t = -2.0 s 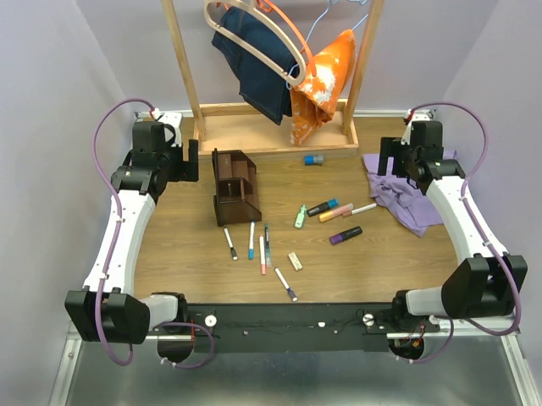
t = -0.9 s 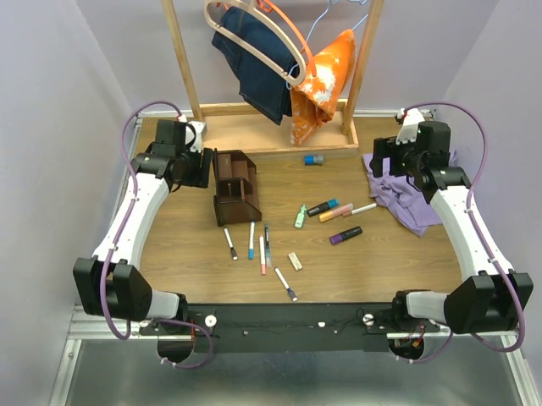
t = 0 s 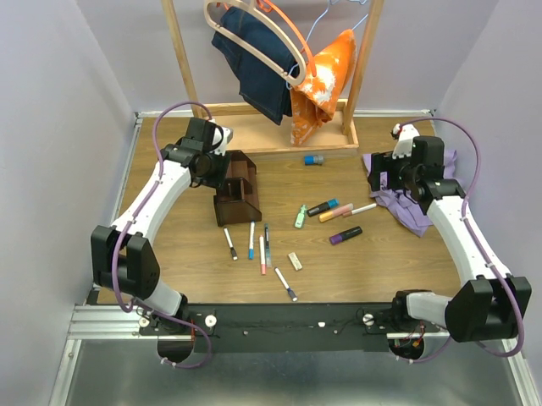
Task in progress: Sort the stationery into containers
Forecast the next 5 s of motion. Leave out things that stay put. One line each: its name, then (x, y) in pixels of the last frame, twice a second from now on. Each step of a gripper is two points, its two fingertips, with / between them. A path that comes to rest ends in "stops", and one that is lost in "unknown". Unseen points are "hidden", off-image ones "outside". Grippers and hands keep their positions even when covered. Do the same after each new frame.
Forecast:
dark brown desk organizer: (236, 187) (236, 190) (237, 190) (244, 187) (252, 188) (255, 185) stops
orange highlighter: (336, 212) (336, 212) (336, 212) (336, 212) (336, 212) (336, 212) (336, 212) (336, 212) (336, 212) (338, 213) (333, 192)
white marker with blue cap: (252, 240) (251, 246) (249, 253) stops
robot's left gripper: (208, 182)/(222, 186) (215, 186)/(219, 187) (216, 185)/(216, 185) (220, 167)/(220, 167) (237, 167)/(237, 167) (245, 158)/(245, 158) (237, 144)/(239, 159) (213, 171)/(230, 188) (208, 177)/(227, 193) (203, 177)/(223, 192) (203, 179)/(222, 194)
robot's right gripper: (370, 178)/(398, 173) (369, 179)/(396, 174) (369, 177)/(397, 172) (370, 177)/(397, 171) (369, 180)/(395, 173) (363, 177)/(388, 169) (356, 191)/(372, 173) (333, 226)/(332, 205) (329, 219)/(326, 206) (328, 222)/(325, 212) (326, 216)/(326, 215)

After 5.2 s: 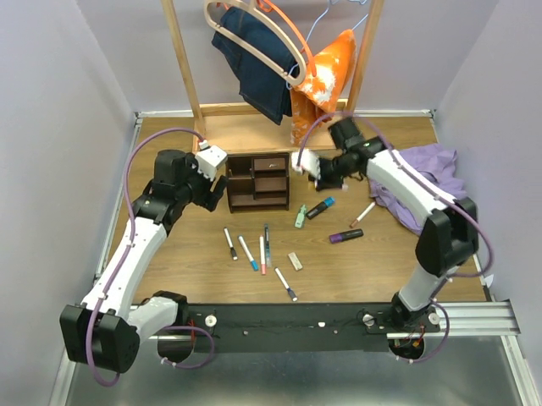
orange highlighter: (330, 182) (273, 144) (240, 152) (235, 159) (236, 167) stops
black highlighter with purple cap: (346, 236) (346, 236) (346, 236) (346, 236) (346, 236) (346, 236) (346, 236) (346, 236) (346, 236) (333, 221) (273, 148)
robot's left gripper: (202, 178)/(222, 193) (177, 180)/(201, 185) (175, 187)/(199, 190) (173, 192)/(197, 194) (173, 190)/(197, 192) (181, 177)/(204, 183) (182, 180)/(203, 188) (183, 186)/(204, 194) (183, 187)/(205, 195) (184, 188)/(205, 196) (186, 184)/(207, 191)
robot's right gripper: (316, 188)/(316, 187) (263, 137)/(263, 136) (233, 144)/(233, 144) (228, 156)/(229, 151) (246, 164)/(248, 153) (312, 182)/(321, 180) (328, 210)/(332, 202) (338, 235)/(334, 222) (338, 244)/(333, 234) (325, 226)/(323, 220) (259, 141)/(261, 135)

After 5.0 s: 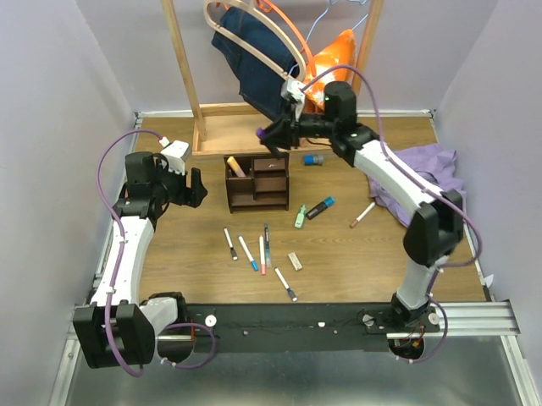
black highlighter with purple cap: (269, 143) (235, 155) (234, 160) (235, 168) stops
black highlighter with blue cap: (320, 208) (320, 208) (320, 208) (320, 208) (320, 208) (320, 208) (320, 208) (320, 208) (323, 221) (336, 265) (349, 302)
robot's left gripper: (186, 184)/(207, 191) (186, 184)/(207, 191) (186, 186)/(207, 193) (188, 185)/(208, 192) (267, 167)/(278, 188) (318, 183)/(327, 204) (319, 189)/(328, 206) (318, 196)/(326, 210) (322, 204)/(322, 204) (303, 153)/(303, 153) (270, 162)/(278, 172)
robot's right gripper: (259, 141)/(260, 135) (225, 153)/(226, 148) (224, 159)/(225, 154) (231, 164)/(234, 155) (310, 116)/(330, 108) (385, 151)/(408, 159) (387, 153)/(410, 161) (386, 157)/(408, 166) (383, 161)/(404, 170) (382, 156)/(403, 163) (367, 182)/(388, 174)

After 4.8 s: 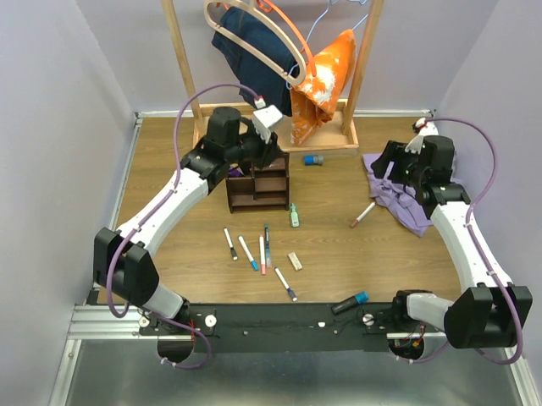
black highlighter with blue cap: (349, 302) (349, 302) (349, 302) (349, 302) (350, 304) (350, 302) (348, 297) hidden (334, 261) stops
robot's left gripper: (280, 149)/(283, 153) (255, 149)/(270, 166) (247, 162)/(264, 182) (241, 162)/(260, 182) (234, 163)/(253, 182) (228, 162)/(248, 180) (222, 161)/(243, 179) (226, 163)/(246, 181) (287, 212)/(295, 236) (326, 241)/(331, 260) (341, 253)/(344, 269)
robot's right gripper: (372, 164)/(394, 167) (370, 226)/(376, 202) (368, 282)/(356, 257) (355, 299)/(341, 279) (348, 299)/(339, 278) (351, 305)/(338, 281) (349, 302)/(336, 275) (343, 274)/(335, 246) (339, 231)/(352, 204) (368, 193)/(397, 180) (386, 187)/(420, 180)

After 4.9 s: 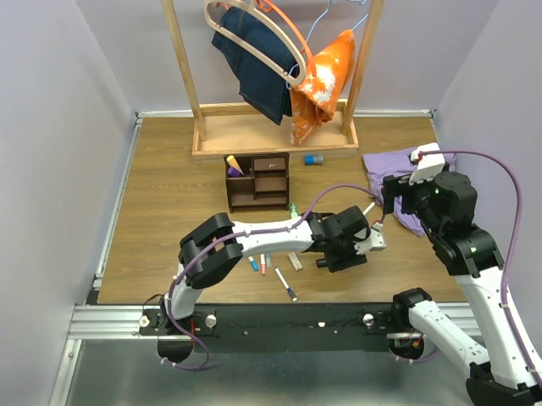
black highlighter with blue cap: (334, 261) (334, 261) (328, 240) (315, 189) (273, 156) (246, 146) (246, 149) (244, 166) (242, 172) stops
robot's left gripper: (337, 251)/(341, 269) (339, 257)/(342, 269) (338, 261)/(340, 268) (333, 221)/(335, 228) (264, 137)/(269, 143) (241, 134)/(246, 138) (247, 141)/(252, 145) (244, 148)/(254, 154) (227, 130)/(242, 141) (215, 160)/(233, 174) (211, 152)/(228, 167)
robot's right gripper: (385, 188)/(419, 180) (389, 187)/(424, 181) (389, 189)/(424, 184) (388, 182)/(423, 177) (371, 163)/(403, 156) (362, 145)/(391, 135) (363, 151)/(392, 139) (363, 152)/(391, 140) (351, 166)/(377, 153) (335, 191)/(350, 174) (360, 219)/(353, 201)

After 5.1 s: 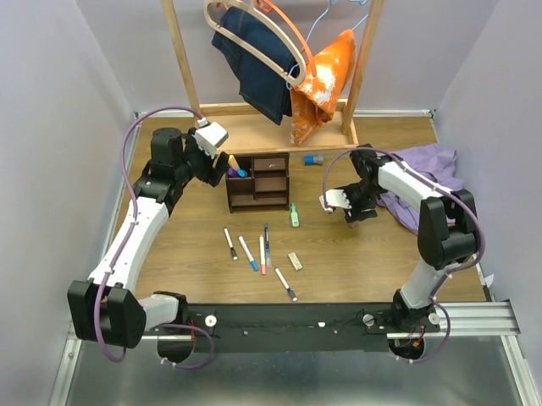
white marker with brown cap: (362, 215) (362, 215) (362, 215) (361, 215) hidden (297, 130) (260, 138) (239, 151) (242, 167) stops
robot's left gripper: (210, 151)/(228, 166) (201, 148)/(221, 161) (191, 152)/(211, 164) (190, 155)/(210, 166) (189, 156)/(210, 167) (189, 147)/(210, 158) (166, 143)/(189, 152) (166, 147)/(188, 155) (167, 149)/(189, 158) (182, 184)/(201, 192) (213, 199)/(215, 221)
robot's right gripper: (360, 220)/(352, 203) (363, 221)/(353, 208) (361, 224)/(354, 216) (357, 221)/(356, 220) (335, 167)/(335, 166) (277, 116)/(277, 115) (243, 131)/(244, 130) (234, 148)/(234, 147) (238, 167)/(238, 159) (254, 160)/(254, 147) (286, 191)/(289, 178)

